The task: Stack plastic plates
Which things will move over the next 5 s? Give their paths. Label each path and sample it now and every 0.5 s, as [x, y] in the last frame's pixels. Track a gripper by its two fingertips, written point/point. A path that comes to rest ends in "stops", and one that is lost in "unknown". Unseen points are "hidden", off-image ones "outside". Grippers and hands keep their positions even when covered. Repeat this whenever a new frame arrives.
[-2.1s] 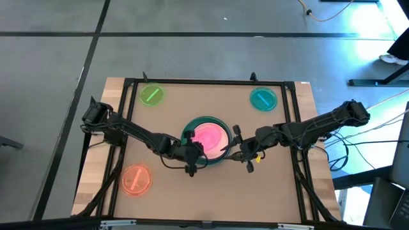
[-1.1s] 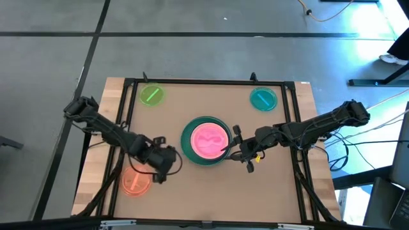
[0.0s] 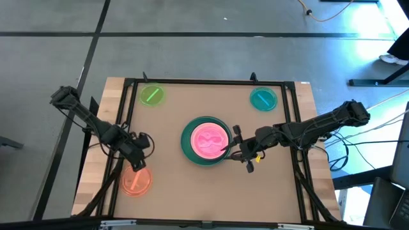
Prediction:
orange plastic plate: [136, 180] [136, 180] [136, 180] [138, 182] [145, 184] [165, 181] [189, 158] [201, 143] [206, 141] stops
robot's left gripper: [144, 155]/[145, 158] [143, 162]/[143, 165] [145, 163]/[145, 167] [144, 166]/[144, 169] [145, 169]/[145, 169] [159, 167]/[159, 167] [178, 144]/[179, 144] [193, 124]/[193, 124] [196, 125]/[196, 125] [197, 128]/[198, 130] [179, 115]/[181, 118]

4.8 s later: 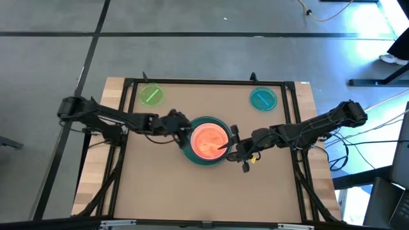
lime green plastic plate: [152, 95] [152, 95] [152, 95] [152, 95] [152, 95] [152, 93] [158, 95] [165, 97] [176, 102] [193, 115] [200, 125]
robot's left gripper: [193, 126]/[194, 130] [162, 105]/[164, 109] [158, 107]/[161, 110] [156, 107]/[158, 110] [155, 104]/[157, 107] [154, 102]/[156, 105] [155, 106]/[155, 106] [162, 108]/[162, 108] [178, 112]/[178, 112] [193, 129]/[193, 129] [201, 146]/[201, 146]

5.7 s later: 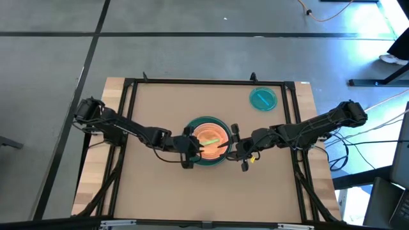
small teal plastic plate: [263, 99] [263, 99] [263, 99] [263, 99] [263, 99] [263, 99] [253, 102] [235, 107] [225, 119] [216, 131] [209, 141]
robot's left gripper: [204, 148]/[204, 151] [198, 157]/[198, 160] [186, 156]/[185, 159] [186, 152]/[186, 155] stops
robot's right gripper: [220, 154]/[218, 147] [219, 154]/[217, 147] [231, 134]/[233, 128] [248, 114]/[252, 109] [251, 108]/[255, 106] [252, 109]/[256, 106] [253, 108]/[253, 108] [232, 114]/[232, 114] [215, 140]/[215, 140] [211, 154]/[211, 154] [212, 156]/[212, 152]

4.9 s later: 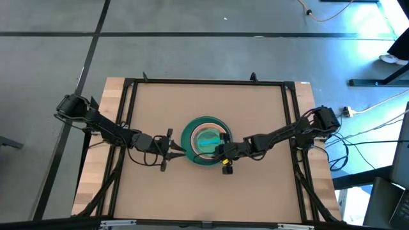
robot's left gripper: [187, 152]/[186, 155] [187, 141]/[187, 143] [178, 126]/[178, 126] [172, 121]/[172, 121] [170, 121]/[170, 121] [169, 122]/[169, 122] [168, 124]/[168, 124] [168, 124]/[168, 124] [168, 124]/[168, 124] [168, 121]/[168, 121] [168, 126]/[168, 126]
robot's right gripper: [212, 157]/[212, 155] [220, 153]/[219, 147] [235, 134]/[235, 131] [250, 121]/[250, 120] [260, 119]/[260, 119] stops

